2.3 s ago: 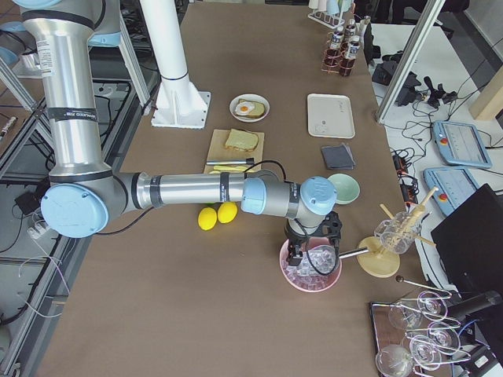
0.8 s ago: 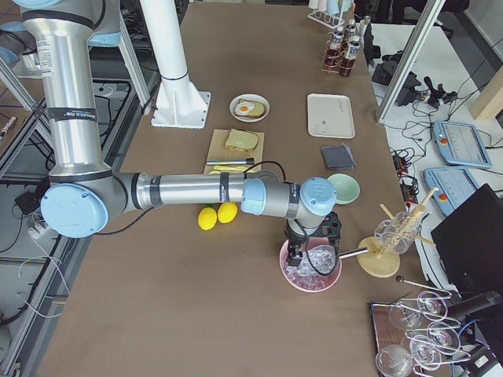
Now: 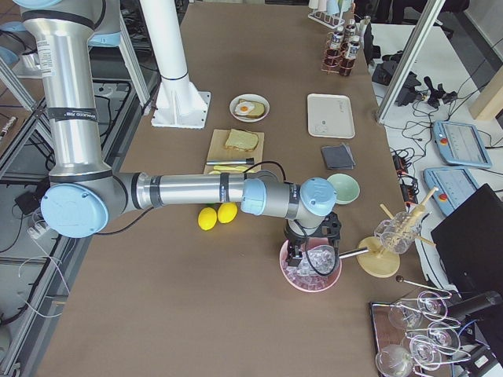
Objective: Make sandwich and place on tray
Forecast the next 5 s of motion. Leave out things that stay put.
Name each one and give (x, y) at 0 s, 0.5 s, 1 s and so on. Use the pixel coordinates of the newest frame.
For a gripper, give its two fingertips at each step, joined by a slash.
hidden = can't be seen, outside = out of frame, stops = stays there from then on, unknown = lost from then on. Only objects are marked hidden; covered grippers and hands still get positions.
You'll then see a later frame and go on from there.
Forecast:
robot's left gripper: outside outside/(283, 0) outside/(284, 0) outside/(284, 0) outside/(284, 0) outside/(284, 0) outside/(284, 1) outside/(288, 0) outside/(298, 1) (299, 10)/(296, 17) (295, 26)/(290, 32)
robot's right gripper: (287, 232)/(288, 260) (287, 232)/(289, 259) (287, 233)/(289, 259) (287, 232)/(289, 259) (287, 232)/(289, 259) (286, 233)/(288, 260) (286, 233)/(287, 260) (289, 228)/(291, 255) (305, 208)/(307, 237) (312, 206)/(311, 234) (305, 200)/(304, 228)

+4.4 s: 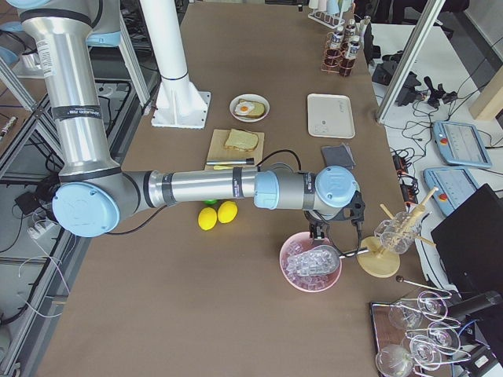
robot's left gripper: (301, 4)/(297, 11) (296, 23)/(291, 30) (290, 38)/(286, 44) (286, 48)/(283, 53) (284, 50)/(282, 56) (281, 54)/(279, 59) (277, 60)/(274, 66) stops
robot's right gripper: (310, 207)/(312, 236) (307, 202)/(306, 230) (299, 184)/(299, 211) (292, 156)/(297, 179) (286, 135)/(290, 157) (280, 125)/(281, 145) (269, 120)/(268, 139) (254, 124)/(253, 142) (242, 134)/(242, 151) (240, 138)/(239, 151) (239, 142)/(238, 152)

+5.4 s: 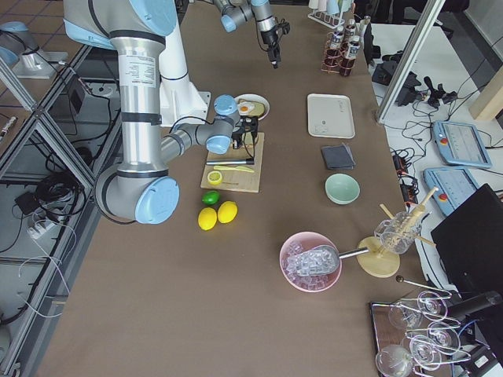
plain bread slice: (240, 140) (248, 127) hidden hidden hidden (248, 104) hidden hidden hidden hidden (248, 103)
robot's left gripper: (277, 61)/(274, 68) (277, 62)/(274, 68) (277, 62)/(274, 68) (277, 62)/(274, 68) (277, 62)/(274, 68) (277, 62)/(274, 68) (277, 63)/(274, 69) (267, 77)/(264, 82) (259, 85)/(257, 88) (253, 90)/(250, 93) (250, 92)/(248, 95)
robot's right gripper: (239, 143)/(239, 146) (244, 132)/(244, 133) (252, 122)/(252, 123) (254, 106)/(254, 107) (247, 107)/(247, 108) (246, 110)/(246, 111) (250, 97)/(249, 111) (264, 92)/(262, 111) (273, 97)/(271, 117) (277, 99)/(274, 119) (278, 100)/(275, 120)

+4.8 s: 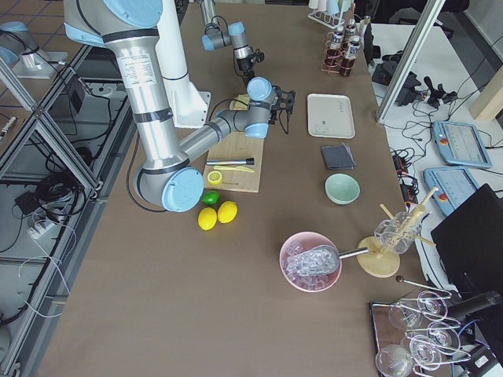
plain bread slice: (248, 103) (248, 103) (247, 103) (245, 102) (248, 98) (252, 94) (267, 95) (283, 95) (305, 95) (314, 98) (323, 102)
round white plate: (249, 108) (249, 108) (248, 107) (247, 107) (249, 103) (253, 99) (269, 99) (286, 99) (309, 99) (318, 102) (327, 105)
bread slice with fried egg: (250, 108) (250, 108) (249, 108) (247, 108) (249, 103) (253, 100) (269, 100) (285, 101) (308, 100) (317, 104) (326, 107)
robot's left gripper: (251, 91)/(248, 94) (250, 93)/(248, 96) (250, 95)/(249, 97) (250, 96)/(250, 96) (251, 94)/(250, 94) (254, 87)/(254, 87) (263, 84)/(263, 84) (273, 89)/(273, 89) (294, 89)/(294, 89) (313, 93)/(314, 93) (320, 97)/(320, 97)
robot's right gripper: (278, 100)/(275, 119) (278, 102)/(274, 122) (278, 104)/(274, 123) (277, 105)/(274, 125) (277, 105)/(273, 125) (277, 105)/(273, 125) (280, 108)/(276, 127) (283, 117)/(280, 137) (285, 118)/(282, 139) stops

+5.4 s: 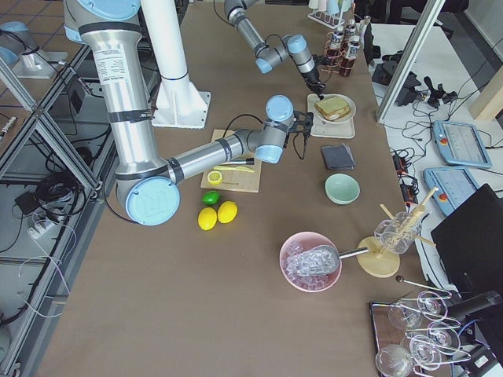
robot's left gripper: (319, 98)/(319, 98) (317, 98)/(318, 99) (315, 98)/(318, 99) (317, 95)/(321, 96) (315, 82)/(321, 85) (308, 59)/(314, 66) (304, 26)/(306, 36) (301, 1)/(299, 12) outside outside outside
robot's right gripper: (288, 121)/(284, 142) (288, 122)/(285, 143) (289, 123)/(285, 144) (289, 123)/(285, 144) (293, 124)/(289, 145) (300, 133)/(296, 155) (303, 164)/(303, 187) (303, 203)/(309, 226) (298, 234)/(305, 260) (298, 244)/(304, 273) (295, 244)/(299, 273)

